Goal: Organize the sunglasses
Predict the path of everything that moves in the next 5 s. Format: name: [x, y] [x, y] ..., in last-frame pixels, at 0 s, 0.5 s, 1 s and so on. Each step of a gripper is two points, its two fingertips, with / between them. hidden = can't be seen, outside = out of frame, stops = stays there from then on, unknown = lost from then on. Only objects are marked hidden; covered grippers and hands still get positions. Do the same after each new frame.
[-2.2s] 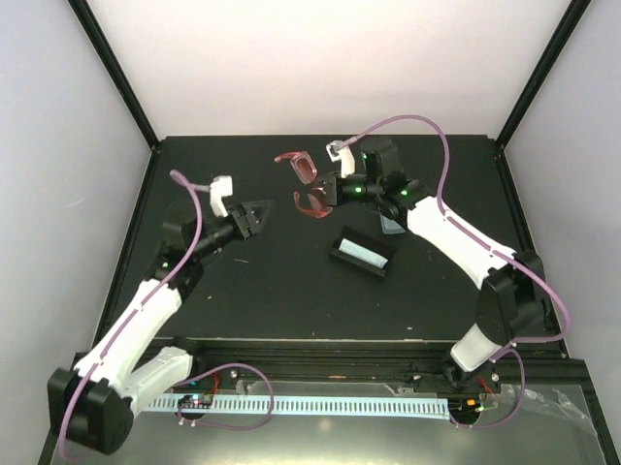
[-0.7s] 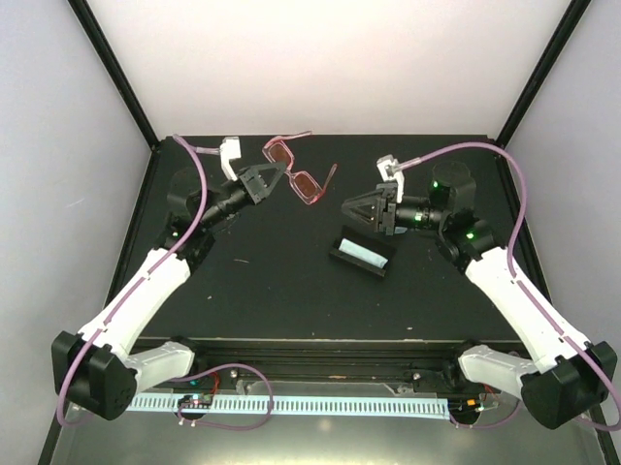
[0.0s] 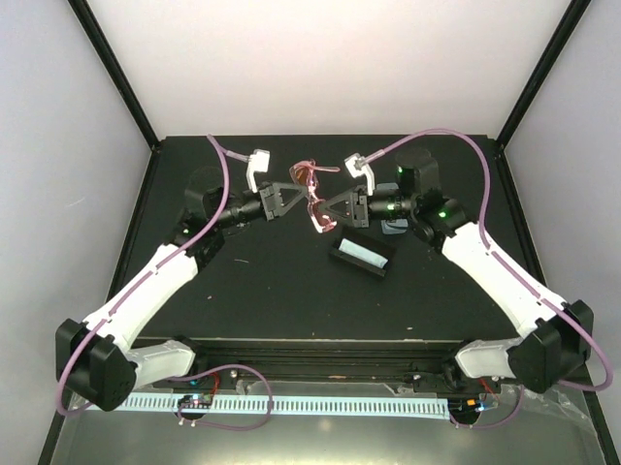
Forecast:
pink sunglasses: [313, 195] [317, 221] [320, 226] [314, 228] [309, 236] [307, 241] [305, 246] [306, 247] [311, 238] [313, 242] [314, 244]
black glasses case: [362, 252] [362, 252] [362, 252] [362, 252] [362, 252] [353, 249] [334, 248] [323, 249] stops
robot's left gripper: [307, 189]/[307, 189] [310, 212]/[311, 213] [314, 218]/[314, 218] [310, 218]/[310, 219] [303, 231]/[303, 231] [302, 232]/[302, 232] [300, 237]/[301, 237] [300, 241]/[301, 241] [304, 231]/[305, 231] [307, 236]/[308, 235] [309, 237]/[310, 237]
robot's right gripper: [321, 208]/[321, 207] [327, 177]/[329, 175] [317, 214]/[319, 211] [351, 211]/[360, 210] [402, 259]/[409, 262] [384, 256]/[391, 258] [355, 263]/[363, 264] [330, 272]/[341, 274] [347, 275]/[361, 274] [315, 247]/[328, 245] [315, 246]/[323, 244]

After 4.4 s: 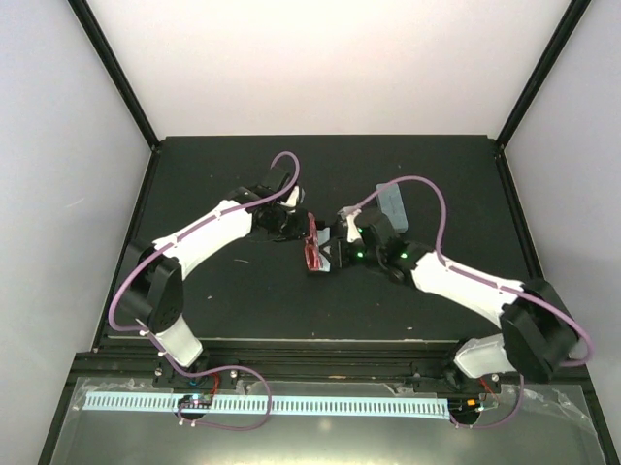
robot's left gripper: [307, 235]/[308, 235] [309, 236]/[309, 236] [310, 238]/[310, 238] [308, 238]/[317, 236] [295, 230]/[307, 227] [280, 235]/[291, 231] [288, 244]/[298, 241] [292, 250]/[302, 247] [294, 250]/[303, 247] [294, 251]/[303, 248] [282, 255]/[291, 251]
robot's right gripper: [320, 249]/[333, 246] [314, 246]/[323, 244] [318, 244]/[321, 243] [320, 241]/[320, 241] [314, 240]/[314, 240] [326, 245]/[326, 245] [326, 242]/[326, 242] [327, 244]/[327, 244] [323, 245]/[325, 246] [325, 243]/[334, 244] [304, 247]/[314, 245]

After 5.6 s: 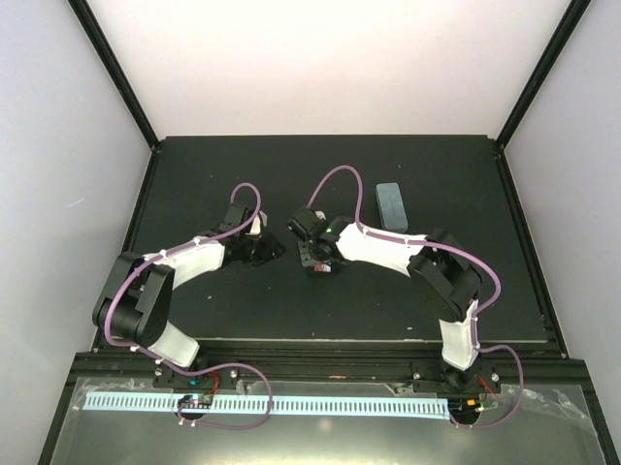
robot's left gripper: [275, 254]/[284, 250] [274, 253]/[283, 249] [274, 250]/[283, 246] [276, 252]/[285, 248] [279, 257]/[288, 253] [290, 262]/[300, 257] [296, 262]/[304, 258] [299, 262]/[306, 259] [298, 262]/[307, 257] [296, 255]/[299, 254] [298, 264]/[302, 262]
robot's right gripper: [310, 255]/[319, 253] [314, 255]/[315, 255] [319, 253]/[320, 253] [312, 257]/[314, 257] [318, 250]/[323, 250] [318, 250]/[320, 250] [317, 253]/[319, 253] [315, 253]/[316, 252] [323, 237]/[332, 236] [338, 245]/[348, 245] [319, 252]/[330, 252]

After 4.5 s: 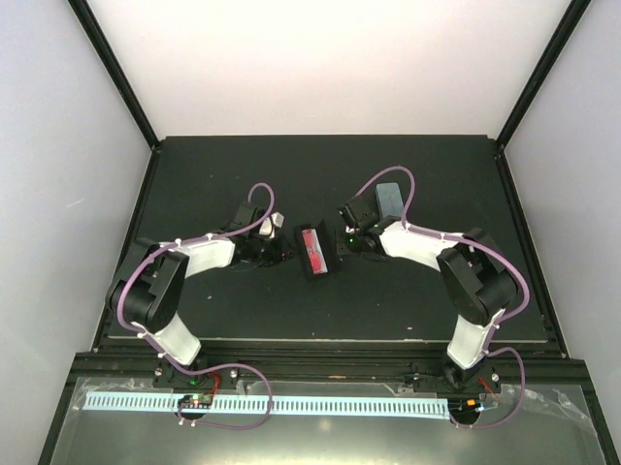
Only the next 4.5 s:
black glasses case: [316, 251] [312, 252] [313, 250] [313, 251] [312, 253] [312, 253] [318, 247] [347, 224] [351, 219] [351, 219]
robot's left gripper: [296, 255]/[299, 254] [298, 264]/[302, 262] [296, 259]/[301, 257] [272, 235]/[280, 233] [255, 230]/[265, 226] [256, 233]/[266, 229] [257, 235]/[267, 231] [259, 237]/[269, 233] [256, 237]/[271, 232] [208, 222]/[243, 221]
robot's right gripper: [338, 246]/[348, 245] [318, 253]/[329, 252] [315, 253]/[328, 251] [314, 255]/[333, 250] [305, 268]/[330, 258] [309, 268]/[330, 260] [317, 261]/[334, 256] [346, 236]/[363, 234] [340, 231]/[368, 227] [397, 215]/[439, 218]

